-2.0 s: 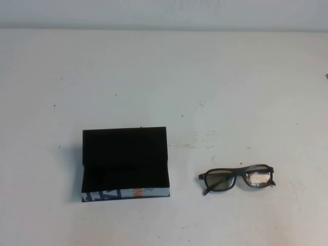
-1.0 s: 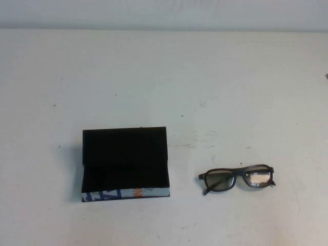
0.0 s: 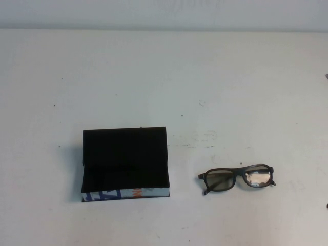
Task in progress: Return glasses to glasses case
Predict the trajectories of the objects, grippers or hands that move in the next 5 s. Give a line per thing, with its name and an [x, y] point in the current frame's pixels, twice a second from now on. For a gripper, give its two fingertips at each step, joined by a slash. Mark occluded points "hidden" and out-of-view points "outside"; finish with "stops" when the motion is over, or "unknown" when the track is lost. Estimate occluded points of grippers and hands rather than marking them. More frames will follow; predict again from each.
dark-framed glasses: [237, 178] [237, 178] [237, 178] [237, 178] [237, 178] [237, 178] [237, 178] [241, 179] [206, 169] [158, 165] [129, 172]
robot's right gripper: outside [321, 215]/[321, 215] [271, 184]/[272, 182] [251, 184]/[250, 165] [246, 182]/[243, 166] [243, 180]/[239, 164] [242, 183]/[239, 169] [244, 184]/[243, 177] [226, 175]/[225, 172] [145, 171]/[145, 168] [131, 173]/[130, 170]

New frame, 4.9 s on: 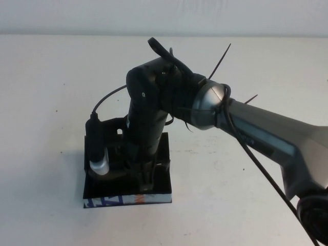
dark-framed glasses: [129, 170] [127, 177] [127, 180] [128, 182] [128, 182] [127, 179] stops
robot's left gripper: outside outside outside outside outside outside outside outside [54, 218]/[54, 218] [95, 201]/[95, 201] [107, 214]/[107, 214]
robot's right gripper: [131, 172]/[131, 169] [128, 178]/[128, 175] [128, 184]/[128, 181] [128, 183]/[127, 173] [128, 174]/[128, 163] [130, 131]/[130, 130] [143, 118]/[143, 118] [142, 118]/[142, 118] [143, 117]/[143, 117] [141, 106]/[141, 105] [141, 105]/[141, 105]

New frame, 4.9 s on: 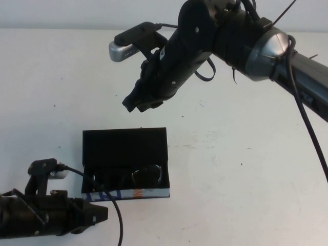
dark-framed glasses: [127, 177] [127, 177] [127, 185] [127, 190] [127, 191] [126, 188] [125, 188] hidden hidden hidden hidden
black glasses case with patterned side: [126, 164] [126, 164] [125, 171] [125, 176] [125, 177] [124, 175] [122, 182] [122, 188] [123, 187] stops
robot's left gripper: [106, 211]/[106, 211] [109, 210]/[109, 210] [109, 210]/[109, 210] [109, 210]/[109, 210] [109, 210]/[109, 210] [109, 210]/[109, 210] [109, 210]/[109, 210] [109, 210]/[109, 210] [109, 205]/[109, 205] [107, 204]/[107, 204] [59, 152]/[59, 152]
robot's right gripper: [141, 105]/[141, 105] [136, 107]/[136, 107] [139, 133]/[139, 133] [134, 127]/[134, 127] [138, 136]/[138, 136] [133, 138]/[133, 138] [125, 161]/[125, 161] [135, 191]/[135, 191] [140, 172]/[140, 172] [139, 144]/[139, 144] [193, 82]/[193, 82]

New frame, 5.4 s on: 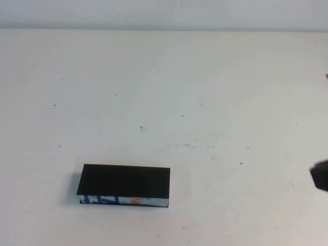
robot's right gripper: [316, 172]/[316, 172] outside [323, 215]/[323, 215] outside outside outside outside stops

